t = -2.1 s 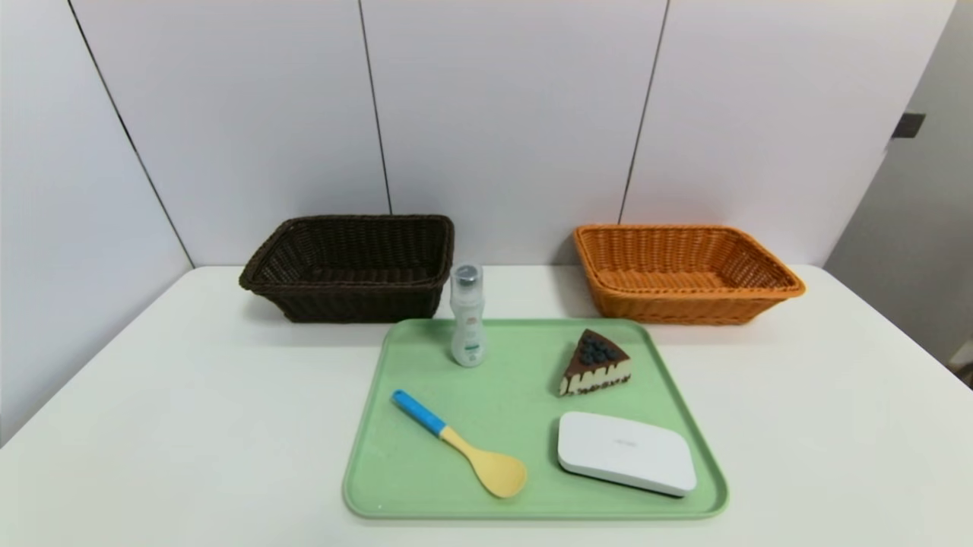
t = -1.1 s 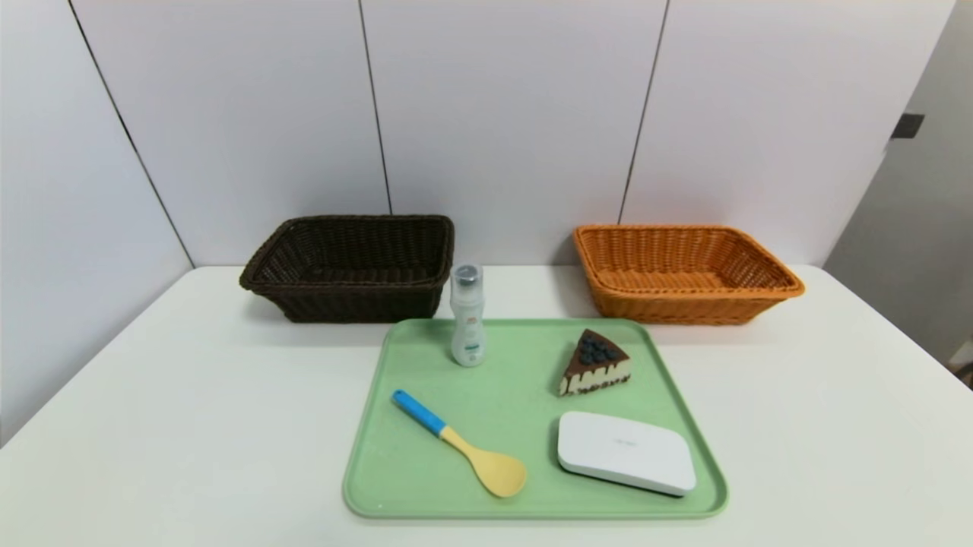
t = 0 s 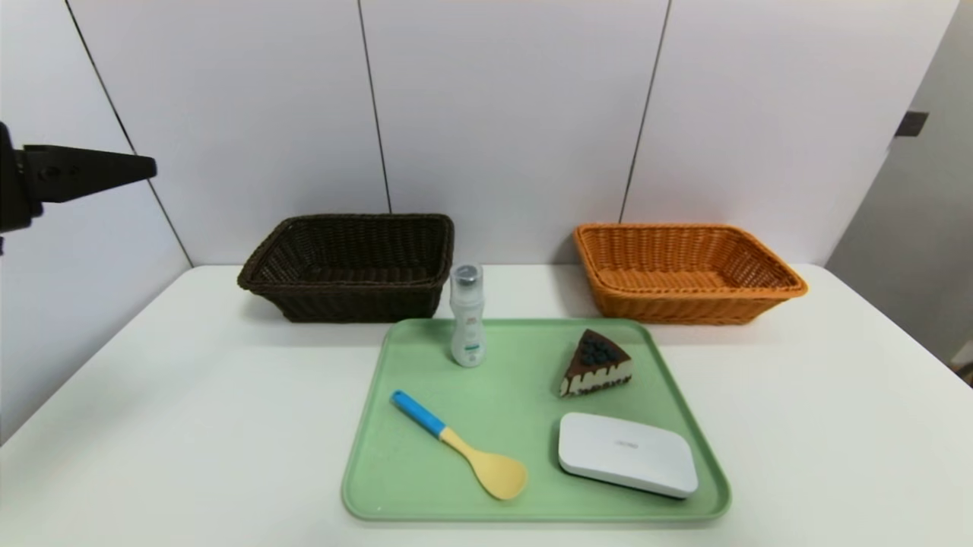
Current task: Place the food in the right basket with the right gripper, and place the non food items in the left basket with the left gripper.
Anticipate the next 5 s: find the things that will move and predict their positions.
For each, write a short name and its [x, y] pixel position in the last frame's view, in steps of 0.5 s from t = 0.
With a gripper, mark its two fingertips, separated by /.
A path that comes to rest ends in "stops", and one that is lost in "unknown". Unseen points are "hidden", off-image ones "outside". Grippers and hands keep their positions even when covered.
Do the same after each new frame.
cake slice with blueberries: [596, 363] [596, 363] [596, 363] [596, 363] [596, 363] [596, 363] [596, 363] [595, 364] [598, 343] [608, 289] [617, 235]
robot's left gripper: [47, 163]/[155, 166] [127, 210]/[227, 214] [146, 241]/[242, 245] [156, 256]/[251, 264] [160, 265]/[254, 273] [169, 263]/[262, 270] [171, 265]/[263, 272] [172, 265]/[264, 272] [174, 266]/[266, 273] [175, 269]/[266, 276] [174, 275]/[265, 283]
robot's right gripper: outside [694, 91]/[796, 107] [620, 210]/[714, 242] [558, 305]/[637, 351] [552, 328]/[626, 370] [558, 336]/[629, 376] [559, 342]/[628, 380] [567, 347]/[625, 377] [581, 355]/[611, 370] [568, 331]/[599, 344] [557, 245]/[588, 263]

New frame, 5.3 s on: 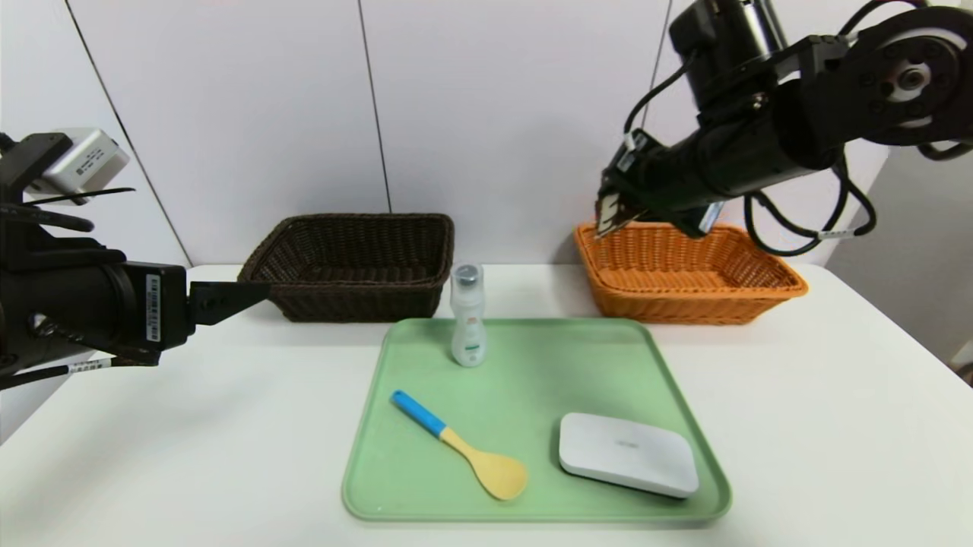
cake slice with blueberries: [622, 207] [688, 210] [681, 239] [636, 257] [626, 260] stops
robot's left gripper: [173, 279]/[264, 287] [175, 280]/[266, 288] [176, 281]/[266, 289] [183, 261]/[273, 267] [184, 275]/[274, 283] [191, 280]/[280, 289] [220, 293]/[306, 300] [316, 330]/[388, 345] [382, 327]/[447, 343] [405, 354]/[471, 377] [421, 351]/[488, 374]
robot's right gripper: [613, 186]/[641, 206] [683, 197]/[705, 216] [675, 216]/[703, 240] [670, 214]/[712, 246] [649, 179]/[698, 218] [633, 201]/[713, 228] [668, 200]/[765, 211] [677, 198]/[773, 208] [710, 232]/[807, 236] [716, 159]/[808, 169] [740, 180]/[829, 190]

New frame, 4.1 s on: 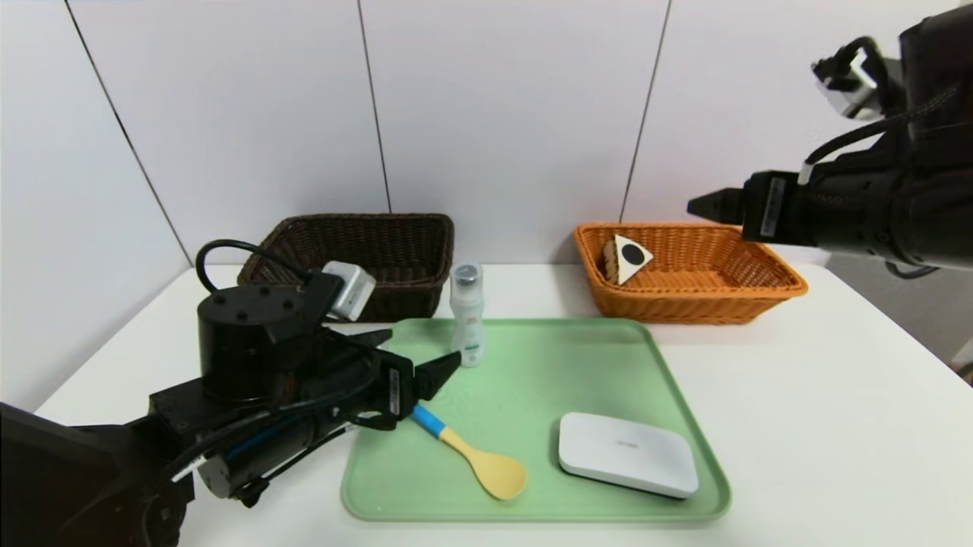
robot's left gripper: [391, 336]/[457, 355] [408, 351]/[474, 373] [424, 352]/[490, 375] [436, 330]/[503, 351] [448, 317]/[515, 337] [454, 315]/[520, 334] [457, 312]/[522, 330] [455, 310]/[519, 326] [450, 309]/[513, 324] [454, 305]/[511, 319] [472, 306]/[493, 311]
robot's right gripper: [706, 202]/[802, 209] [726, 171]/[817, 180] [740, 182]/[828, 192] [734, 198]/[822, 206] [740, 206]/[829, 213] [750, 204]/[839, 212] [759, 216]/[849, 222] [767, 223]/[857, 229] [767, 224]/[857, 229] [765, 230]/[855, 235] [767, 245]/[857, 248]

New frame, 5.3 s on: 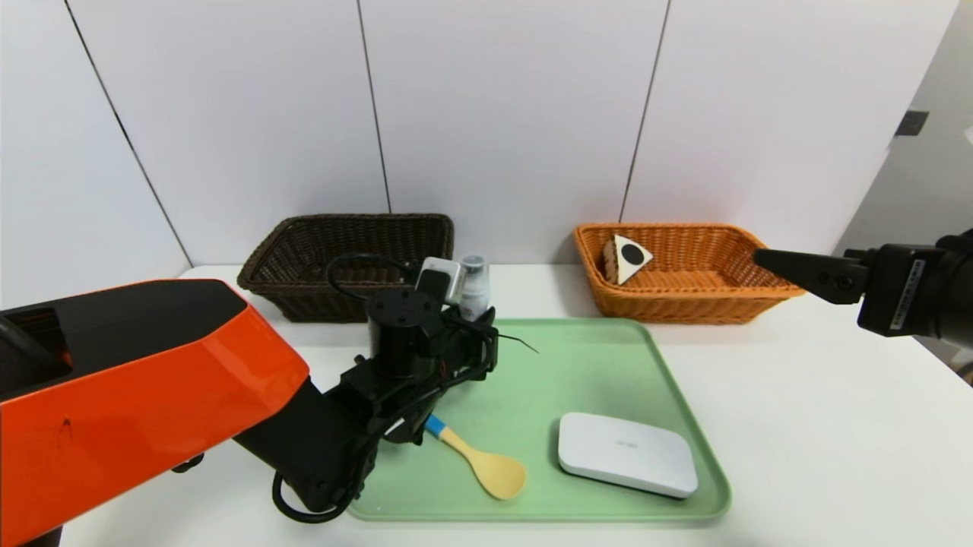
small white bottle: [473, 307] [474, 290] [461, 238] [378, 183] [321, 179] [321, 203] [322, 220] [322, 229] [326, 235] stops
robot's left gripper: [472, 305]/[492, 310] [471, 300]/[491, 305] [470, 244]/[493, 248] [375, 172]/[398, 173] [309, 179]/[329, 177] [318, 205]/[336, 204] [321, 221]/[339, 220] [321, 229]/[339, 228] [313, 231]/[348, 229] [302, 222]/[351, 219] [273, 167]/[341, 164]
robot's right gripper: [770, 247]/[860, 250] [771, 253]/[861, 255] [768, 255]/[859, 257] [762, 258]/[852, 260] [747, 264]/[836, 265] [747, 265]/[837, 266] [752, 265]/[842, 266] [751, 264]/[841, 265] [752, 270]/[842, 271] [756, 272]/[847, 273] [759, 275]/[851, 276]

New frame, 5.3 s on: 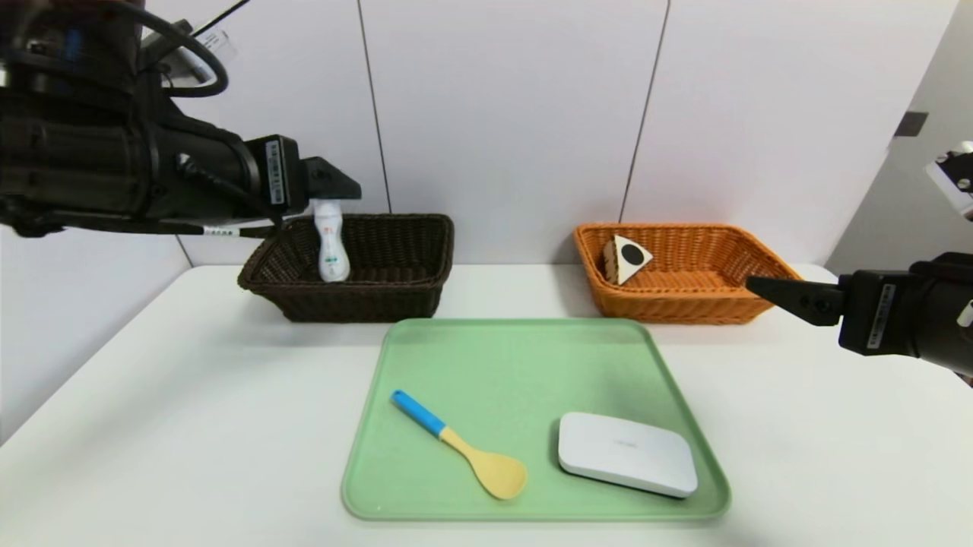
robot's left gripper: [273, 200]/[354, 186] [290, 275]/[391, 249] [359, 343]/[454, 319] [375, 386]/[464, 358] [394, 401]/[478, 366] [403, 422]/[486, 386] [406, 435]/[487, 394] [404, 438]/[483, 397] [409, 445]/[487, 403] [407, 448]/[483, 405] [399, 459]/[476, 415]
robot's right gripper: [760, 275]/[851, 276] [764, 280]/[856, 281] [767, 301]/[860, 301] [766, 304]/[857, 308] [768, 306]/[857, 311] [773, 304]/[862, 310] [781, 302]/[871, 310] stops

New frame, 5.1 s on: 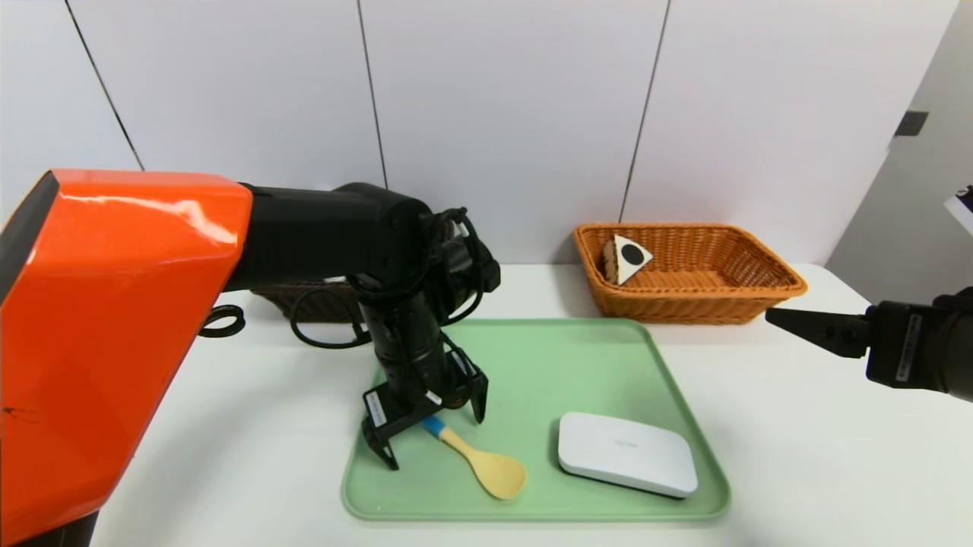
yellow spoon with blue handle: [464, 448] [464, 448] [464, 448] [464, 448] [460, 453] [446, 464] [440, 446] [416, 396] [378, 290] [355, 185] [342, 171]
robot's left gripper: [399, 459]/[475, 416] [401, 458]/[477, 416] [397, 462]/[474, 422] [397, 460]/[468, 426] [417, 450]/[449, 435] [431, 444]/[437, 441] [427, 421]/[433, 418] [409, 377]/[416, 374] [366, 244]/[373, 241] [341, 154]/[347, 152] [332, 154]/[337, 152]
robot's right gripper: [781, 306]/[870, 314] [778, 307]/[867, 314] [779, 306]/[868, 314] [779, 308]/[868, 315] [778, 307]/[867, 314] [776, 308]/[864, 315] [776, 310]/[863, 317] [771, 318]/[857, 324] [774, 323]/[861, 330] [776, 323]/[864, 330] [797, 272]/[887, 285]

